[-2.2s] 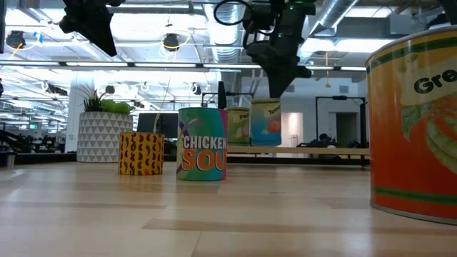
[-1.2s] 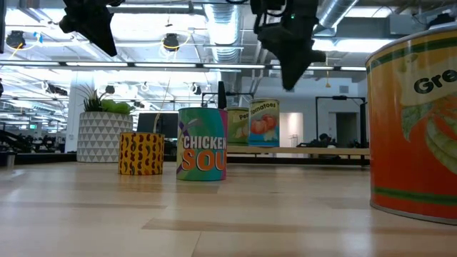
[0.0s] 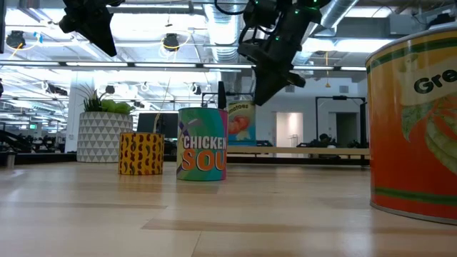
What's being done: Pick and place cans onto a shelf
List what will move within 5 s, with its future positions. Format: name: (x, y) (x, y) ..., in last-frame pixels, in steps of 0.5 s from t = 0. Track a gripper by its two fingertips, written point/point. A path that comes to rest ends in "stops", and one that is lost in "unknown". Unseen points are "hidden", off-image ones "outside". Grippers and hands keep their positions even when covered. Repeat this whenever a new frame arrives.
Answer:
blue tomatoes can: (241, 124) (237, 124) (232, 124) (232, 124) (232, 124) (234, 124) stops
robot's left gripper: (114, 56)/(114, 56) (114, 56)/(114, 56) (114, 56)/(114, 56) (141, 56)/(141, 56) (198, 97)/(198, 97) (216, 119)/(216, 119) (216, 115)/(216, 115) (169, 99)/(169, 99) (149, 104)/(149, 101) (136, 113)/(135, 111) (141, 112)/(138, 112)
robot's right gripper: (254, 102)/(258, 104) (263, 109)/(267, 110) (258, 116)/(262, 117) (277, 80)/(280, 82) (326, 8)/(329, 11) outside outside (345, 5)/(346, 8) (338, 22)/(338, 26) outside/(370, 11) (400, 52)/(385, 81)

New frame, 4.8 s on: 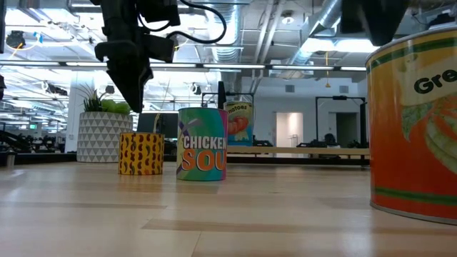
orange green beans can: (420, 126) (414, 126) (369, 131) (292, 72) (295, 69) (278, 113) (268, 124) stops
robot's right gripper: (394, 15)/(380, 53) (403, 87)/(389, 103) (352, 97)/(352, 98) (301, 44)/(301, 44) (301, 50)/(301, 50) (281, 94)/(281, 94) (272, 104)/(273, 104) (270, 104)/(273, 105) (279, 98)/(282, 99) (282, 58)/(286, 60) (282, 52)/(286, 53)

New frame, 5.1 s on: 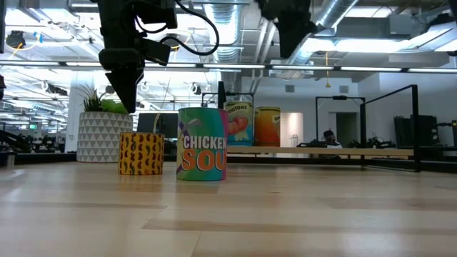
robot's left gripper: (133, 113)/(132, 113) (133, 113)/(132, 113) (132, 113)/(132, 113) (138, 112)/(139, 112) (139, 112)/(139, 112) (146, 111)/(147, 111) (146, 111)/(147, 111) (154, 110)/(156, 110) stops
robot's right gripper: (284, 58)/(287, 59) (314, 93)/(316, 92) (337, 57)/(339, 58) (349, 25)/(351, 30) (317, 17)/(320, 20) (276, 53)/(278, 55) (282, 87)/(282, 89) (280, 88)/(279, 90) (274, 101)/(273, 103) (274, 109)/(273, 110) (277, 111)/(276, 112)

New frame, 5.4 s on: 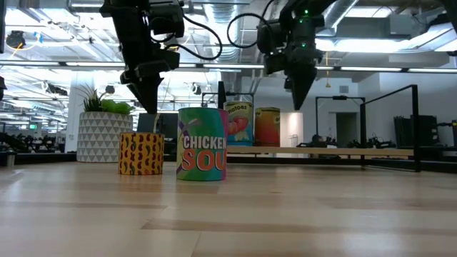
chicken soup can: (202, 144) (202, 144) (202, 144) (200, 144) (200, 144) (200, 144) (200, 144) (199, 144) (207, 130) (257, 63) (308, 67)
robot's left gripper: (152, 113)/(154, 114) (152, 114)/(153, 112) (141, 114)/(143, 115) (124, 105)/(125, 106) (112, 77)/(115, 77) (105, 72)/(108, 72) (105, 72)/(108, 72) (105, 72)/(108, 72) (105, 72)/(108, 72) (105, 72)/(109, 72) (110, 71)/(114, 71)
robot's right gripper: (297, 108)/(296, 110) (305, 93)/(306, 96) (228, 71)/(234, 78) (214, 105)/(222, 111) (213, 107)/(221, 112) (213, 107)/(220, 112) (213, 108)/(220, 113) (209, 114)/(216, 118) (203, 120)/(208, 123) (239, 53)/(240, 54) (318, 37)/(319, 37)

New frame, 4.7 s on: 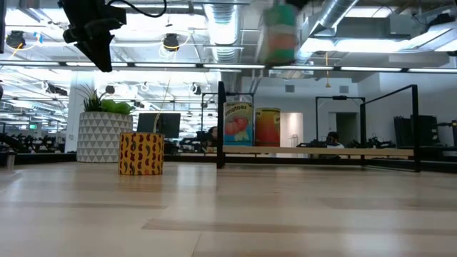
chicken soup can: (277, 36) (329, 87) (312, 111) (298, 130) stops
yellow chili-patterned can: (141, 153) (141, 153) (141, 153) (141, 153) (141, 153) (141, 153) (141, 153) (141, 153) (141, 153) (180, 154) (257, 156)
robot's left gripper: (106, 72)/(109, 72) (115, 69)/(120, 69) (116, 68)/(122, 68) (116, 68)/(121, 68) (115, 69)/(121, 68) (115, 69)/(121, 68) (116, 69)/(121, 68) (119, 69)/(124, 67) (120, 93)/(118, 91) (105, 148)/(100, 148) (204, 126)/(206, 124)
robot's right gripper: (286, 26)/(286, 26) (330, 69)/(330, 69) (311, 109)/(311, 109) (300, 115)/(301, 115) (299, 114)/(301, 114) (296, 113)/(300, 113) (291, 101)/(296, 102) (333, 61)/(337, 66) (352, 45)/(358, 51) (410, 28)/(412, 32) (443, 9)/(439, 16)

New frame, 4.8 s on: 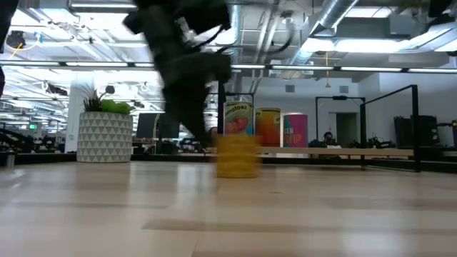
yellow chili-patterned can: (238, 156) (285, 157) (285, 157) (285, 157) (285, 157) (285, 157) (284, 157) (282, 156) (282, 150) (306, 92) (336, 64)
robot's left gripper: (204, 149)/(207, 148) (133, 120)/(130, 120) (103, 101)/(94, 103) (99, 96)/(96, 93) (101, 96)/(99, 94) (105, 95)/(103, 94) (106, 95)/(104, 94) (105, 96)/(104, 94) (107, 95)/(106, 94) (109, 94)/(108, 93) (113, 92)/(113, 91)
robot's right gripper: (435, 13)/(433, 19) (446, 7)/(442, 15) (371, 6)/(375, 14) (313, 32)/(319, 36) (288, 103)/(296, 105) (280, 117)/(289, 118) (285, 129)/(292, 129) (287, 148)/(293, 148) (276, 146)/(277, 146) (313, 68)/(313, 68) (353, 60)/(353, 60)

